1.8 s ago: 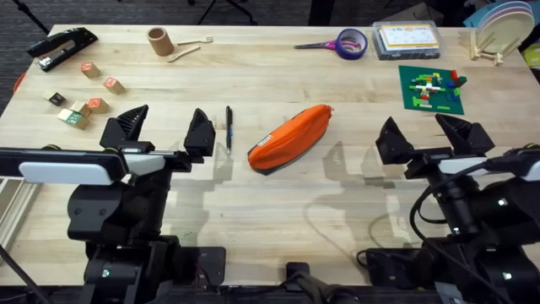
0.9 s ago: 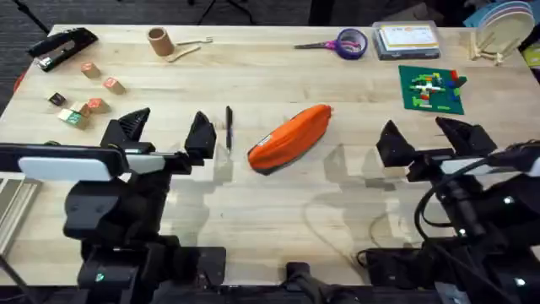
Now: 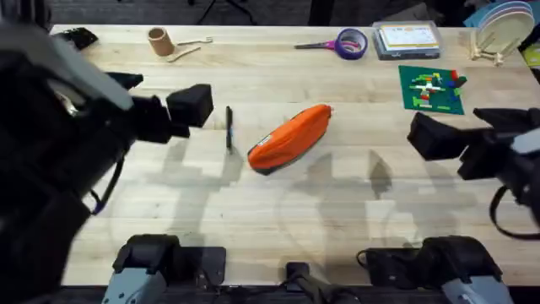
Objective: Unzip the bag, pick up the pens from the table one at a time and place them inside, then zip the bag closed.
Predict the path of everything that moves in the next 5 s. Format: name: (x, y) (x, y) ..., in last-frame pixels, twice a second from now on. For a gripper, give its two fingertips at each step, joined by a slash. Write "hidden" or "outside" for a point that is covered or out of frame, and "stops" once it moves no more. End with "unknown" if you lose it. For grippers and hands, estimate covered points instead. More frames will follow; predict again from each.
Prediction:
robot's left gripper: (142, 75)/(196, 81) (162, 64)/(213, 73) (193, 91)/(238, 107) (226, 114)/(263, 145) (231, 119)/(266, 152) (245, 132)/(276, 158) (251, 128)/(281, 154) (253, 133)/(280, 157) (268, 145)/(269, 146) stops
robot's right gripper: (421, 111)/(477, 108) (419, 103)/(474, 101) (418, 104)/(473, 101) (418, 104)/(473, 101) (418, 104)/(473, 101) (418, 104)/(473, 101) (418, 104)/(473, 101) (418, 104)/(473, 101) (418, 104)/(473, 101) (412, 105)/(465, 99) (401, 80)/(450, 67)

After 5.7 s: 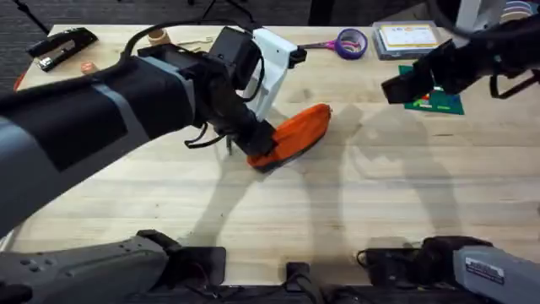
robot's right gripper: (385, 85)/(423, 62) (386, 94)/(413, 54) (378, 98)/(391, 56) (369, 99)/(377, 62) (369, 103)/(377, 66) (352, 119)/(353, 86) (331, 123)/(328, 92) (326, 113)/(325, 101) (325, 108)/(325, 108) (330, 98)/(330, 98) (331, 99)/(331, 99)

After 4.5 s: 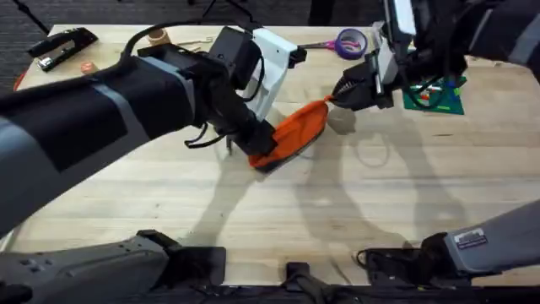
robot's left gripper: (268, 145)/(268, 145) (268, 145)/(268, 145) (268, 146)/(268, 146) (267, 146)/(267, 146) (267, 146)/(267, 146) (267, 146)/(267, 146) (268, 146)/(268, 146) (264, 143)/(272, 150) (255, 135)/(282, 158) (238, 95)/(273, 129) (230, 104)/(266, 138)
robot's right gripper: (330, 98)/(330, 98) (331, 99)/(331, 99) (314, 108)/(314, 108) (298, 115)/(298, 115) (276, 134)/(276, 134) (273, 142)/(268, 130) (288, 142)/(270, 98) (315, 122)/(305, 76) (323, 127)/(314, 83) (326, 116)/(314, 69) (320, 123)/(307, 76)

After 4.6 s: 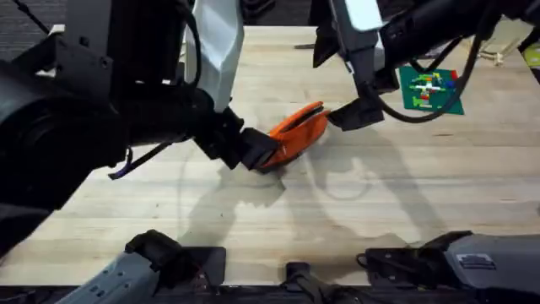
robot's left gripper: (234, 98)/(270, 133) (230, 104)/(266, 138) (230, 104)/(266, 138) (230, 104)/(266, 138) (230, 104)/(266, 138) (230, 104)/(266, 138) (230, 104)/(266, 138) (230, 104)/(266, 138) (230, 104)/(266, 138) (227, 111)/(262, 145) (227, 111)/(263, 145)
robot's right gripper: (325, 116)/(312, 68) (320, 123)/(307, 76) (319, 118)/(309, 81) (315, 99)/(315, 99) (313, 101)/(313, 101) (308, 112)/(308, 112) (304, 112)/(304, 112) (299, 119)/(299, 119) (299, 127)/(297, 122) (305, 142)/(291, 108) (309, 140)/(295, 105)

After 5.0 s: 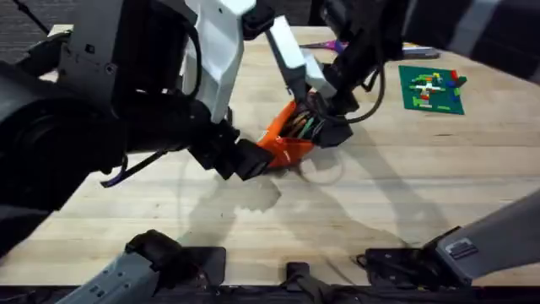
black pen: (229, 129) (229, 129) (229, 129) (229, 129) (229, 129) (229, 129) (224, 129) (244, 95) (277, 80) (306, 95) (302, 117)
robot's left gripper: (227, 111)/(263, 145) (218, 101)/(258, 128) (206, 100)/(248, 111) (207, 105)/(247, 108) (206, 105)/(243, 105) (213, 119)/(241, 115) (227, 114)/(227, 114) (251, 72)/(251, 72) (289, 51)/(289, 51) (335, 64)/(335, 64) (328, 101)/(329, 102)
robot's right gripper: (309, 140)/(295, 105) (318, 123)/(313, 79) (357, 107)/(370, 53) (388, 106)/(422, 55) (390, 108)/(426, 61) (390, 104)/(426, 57) stops

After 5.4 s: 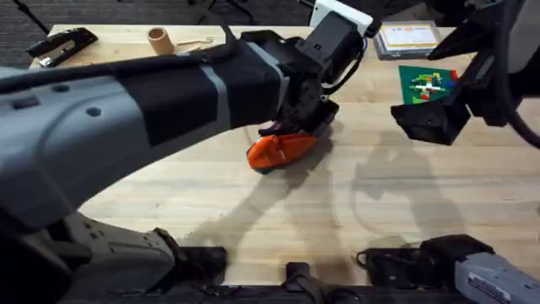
robot's left gripper: (312, 119)/(312, 120) (298, 110)/(325, 126) (296, 101)/(332, 122) (272, 90)/(313, 114) (233, 96)/(275, 125) (214, 103)/(256, 141) (216, 112)/(247, 158) (213, 121)/(232, 167) (211, 119)/(227, 162) (219, 119)/(233, 162) (219, 118)/(233, 162)
robot's right gripper: (391, 105)/(426, 56) (391, 105)/(426, 56) (391, 105)/(426, 56) (391, 105)/(426, 56) (391, 105)/(426, 56) (389, 105)/(423, 58) (381, 112)/(411, 66) (375, 106)/(408, 63) (344, 117)/(377, 83) (332, 123)/(367, 104) (296, 140)/(330, 122)

